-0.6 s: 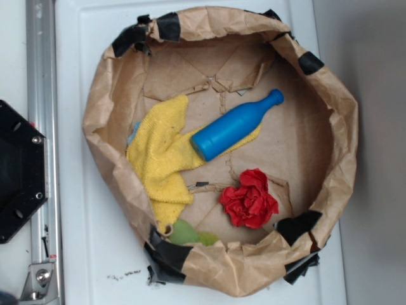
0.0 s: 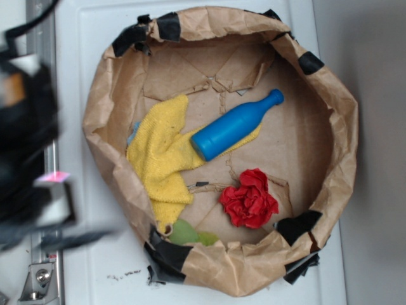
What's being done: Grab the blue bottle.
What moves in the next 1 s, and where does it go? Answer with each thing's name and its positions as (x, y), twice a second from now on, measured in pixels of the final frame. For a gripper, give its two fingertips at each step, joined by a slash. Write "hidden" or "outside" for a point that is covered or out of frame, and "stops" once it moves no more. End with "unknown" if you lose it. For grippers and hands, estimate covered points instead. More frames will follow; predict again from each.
red artificial flower: (249, 200) (249, 208) (247, 222)
robot gripper: outside (163, 167)/(165, 109) (244, 175)/(235, 105)

